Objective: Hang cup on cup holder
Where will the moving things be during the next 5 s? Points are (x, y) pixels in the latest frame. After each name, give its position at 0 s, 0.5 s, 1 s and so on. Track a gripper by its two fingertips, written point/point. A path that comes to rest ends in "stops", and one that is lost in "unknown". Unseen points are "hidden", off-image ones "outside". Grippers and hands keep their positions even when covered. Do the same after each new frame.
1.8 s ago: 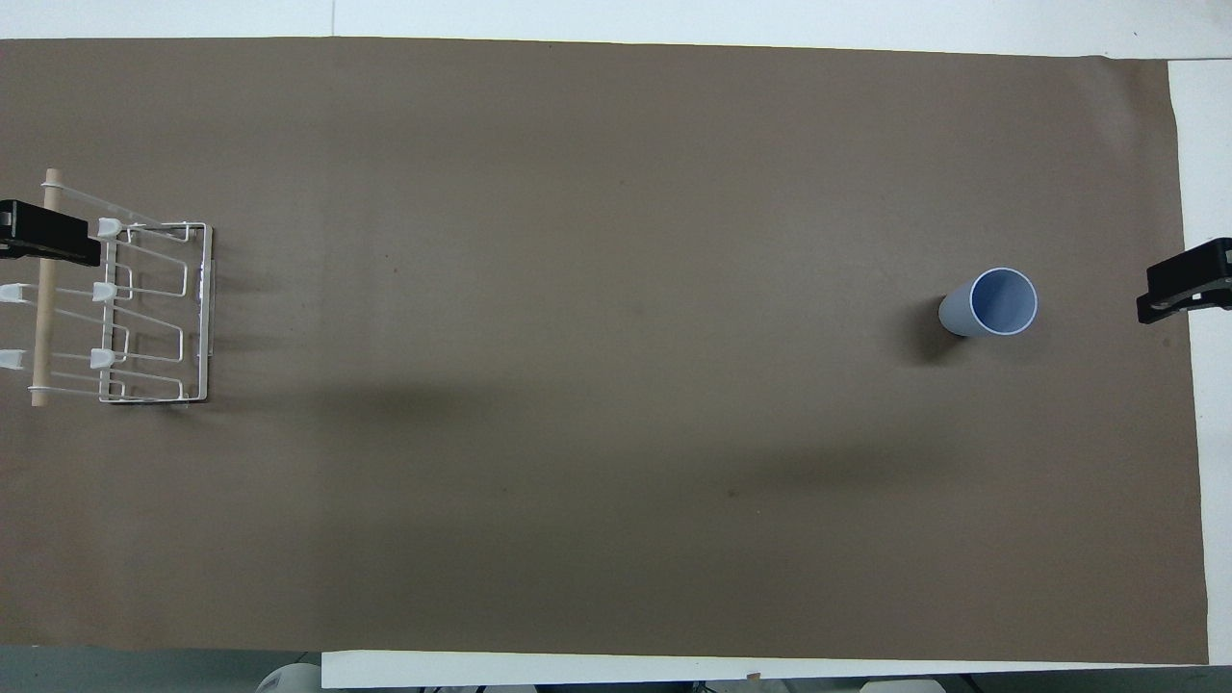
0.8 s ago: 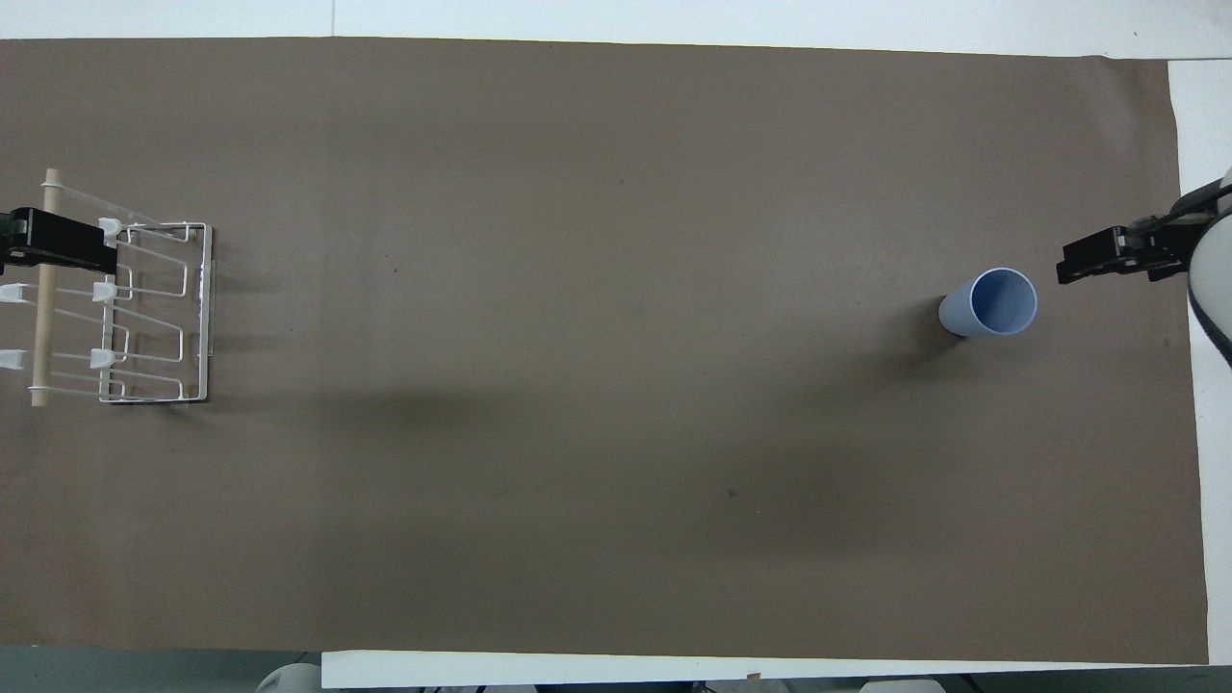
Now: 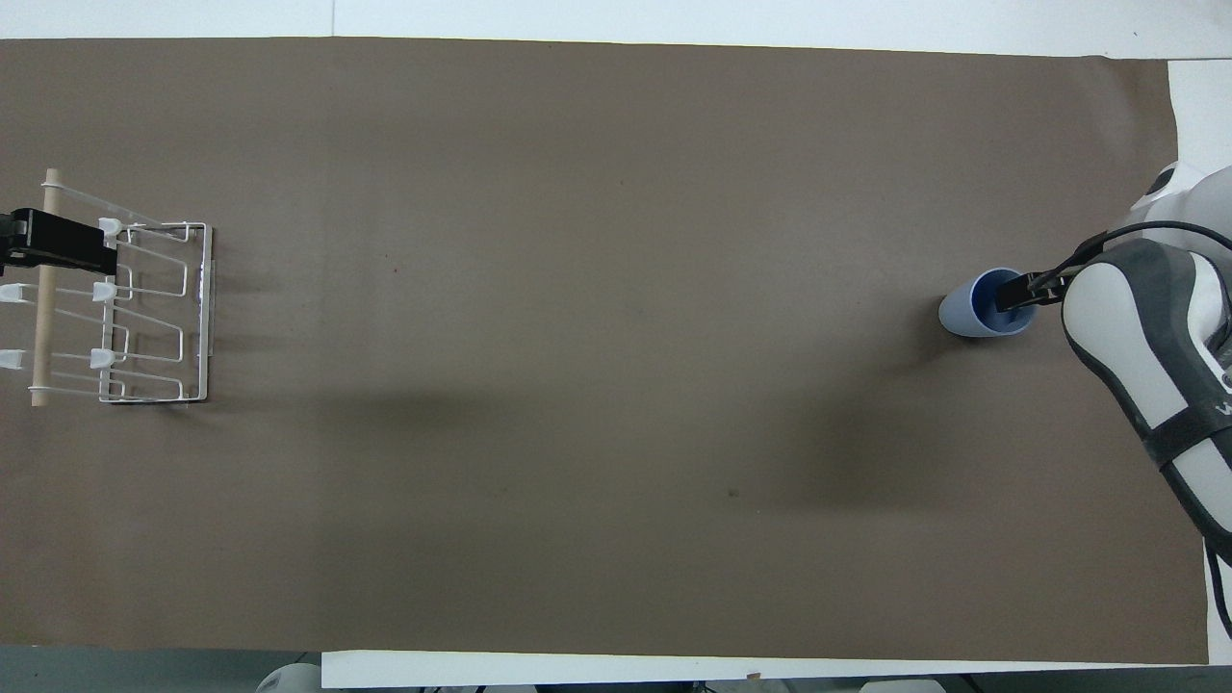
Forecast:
light blue cup: (989, 304) (989, 304) (969, 308) (891, 312) (772, 314) (630, 290) (532, 281) stops
robot's left gripper: (104, 258)/outside (98, 258)/outside (95, 258)/outside (96, 261)/outside (119, 271)/(19, 284) (295, 243)/(234, 315) (435, 265)/(401, 360) (439, 264)/(414, 364) (439, 236)/(421, 343) (461, 236)/(445, 346) (472, 213)/(465, 325)
robot's right gripper: (1063, 292)/(999, 302) (1025, 302)/(1008, 305) (1010, 305)/(1007, 305) (919, 316)/(916, 316) (822, 332)/(819, 330) (657, 316)/(655, 313) (558, 321)/(556, 318) stops

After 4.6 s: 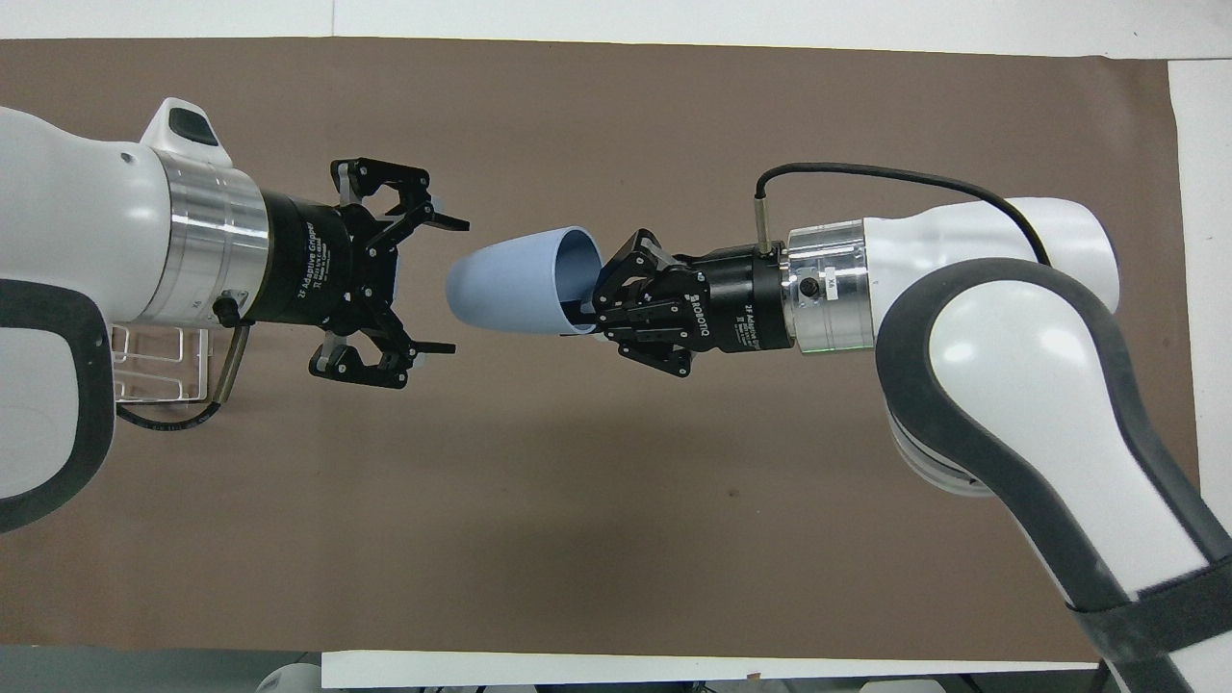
light blue cup: (526, 283) (526, 282) (530, 279) (533, 278) (537, 277) (508, 278) (370, 276) hidden hidden hidden hidden
robot's left gripper: (458, 225)/(446, 337) (488, 220)/(482, 332) (497, 217)/(503, 321) (533, 236)/(535, 323) (535, 238)/(538, 322) (531, 242)/(535, 325) (366, 248)/(363, 323) (79, 191)/(77, 270) outside (30, 155)/(22, 224) (32, 159)/(24, 226)
robot's right gripper: (563, 321)/(561, 317) (563, 321)/(561, 317) (567, 316)/(565, 312) (568, 315)/(566, 311) (571, 323)/(562, 305) (614, 339)/(574, 267) (765, 322)/(692, 286) (1003, 298)/(909, 275) (1166, 320)/(1051, 300) (1180, 312)/(1069, 296) (1201, 313)/(1083, 296)

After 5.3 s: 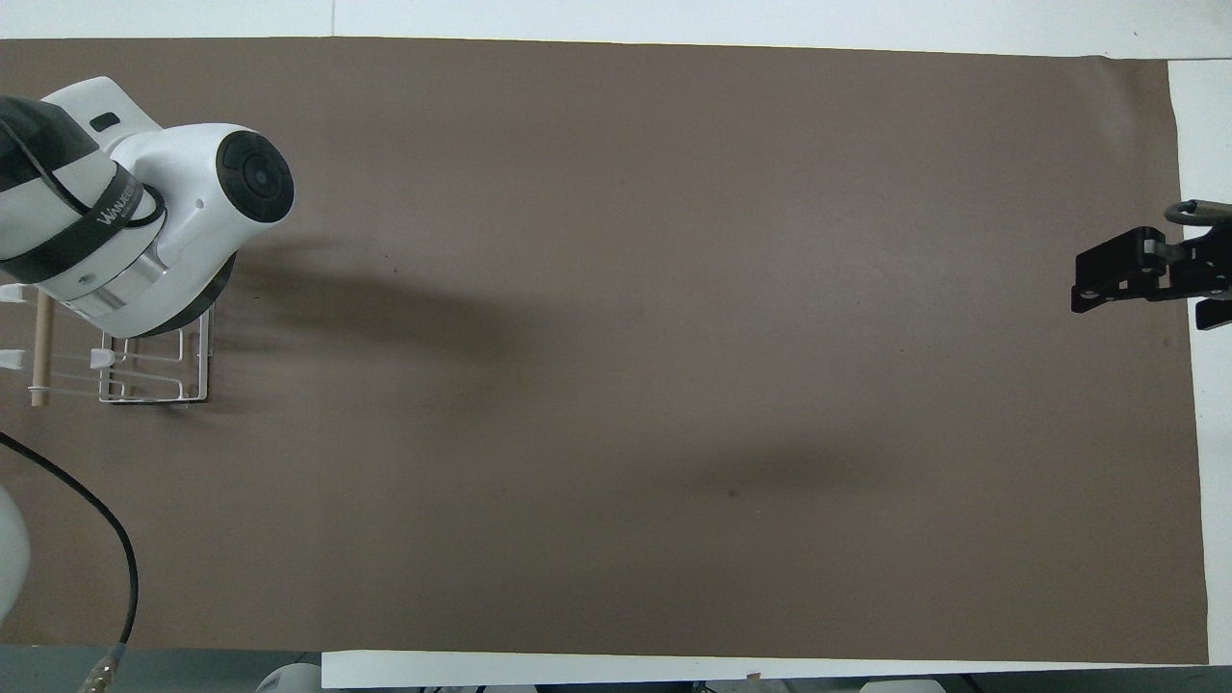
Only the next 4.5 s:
robot's left gripper: (34, 159)/(25, 226) (34, 157)/(25, 223) (57, 169)/(45, 233) (65, 166)/(51, 245) (72, 159)/(55, 239) (27, 121)/outside (52, 169)/outside (102, 202)/(16, 264) (115, 221)/(11, 244) (71, 213)/outside

